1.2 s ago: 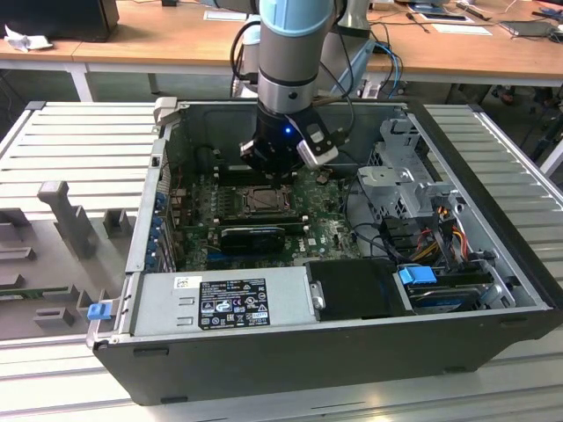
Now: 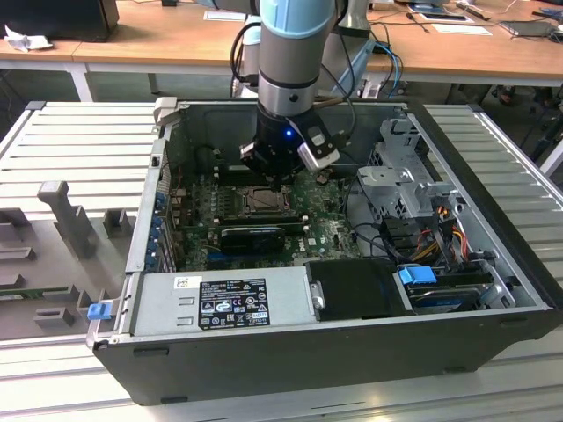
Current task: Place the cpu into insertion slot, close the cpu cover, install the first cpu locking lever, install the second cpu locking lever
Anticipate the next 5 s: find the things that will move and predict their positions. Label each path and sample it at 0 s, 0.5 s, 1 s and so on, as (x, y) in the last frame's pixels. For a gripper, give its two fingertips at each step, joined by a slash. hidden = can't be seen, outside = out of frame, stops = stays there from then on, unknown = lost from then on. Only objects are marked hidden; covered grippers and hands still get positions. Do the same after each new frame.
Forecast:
gripper: (276, 190)/(275, 190) (276, 189)/(276, 189) (276, 192)/(276, 192) (277, 194)/(277, 194) (278, 190)/(277, 190) (278, 193)/(278, 193) (278, 195)/(278, 195) (279, 198)/(278, 198) (279, 200)/(279, 200) (279, 203)/(279, 203) (271, 205)/(270, 206)

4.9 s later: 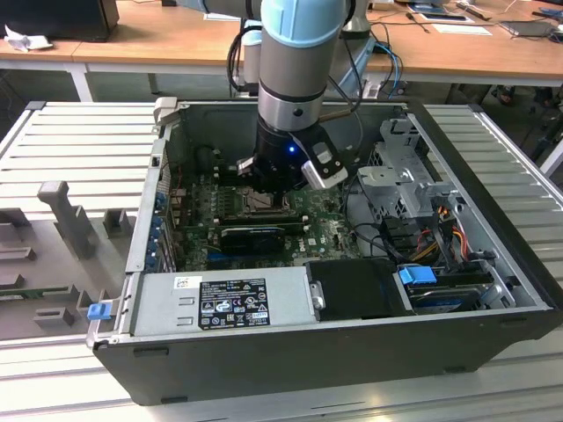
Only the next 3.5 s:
metal CPU locking lever: (266, 204) (264, 206) (263, 209) (262, 212) stops
gripper: (275, 205)/(274, 206) (257, 207)/(257, 207) (254, 212)/(254, 212) (248, 215)/(248, 215) (247, 216)/(246, 216) (243, 216)/(242, 216) (243, 216)/(242, 216) (242, 209)/(242, 209)

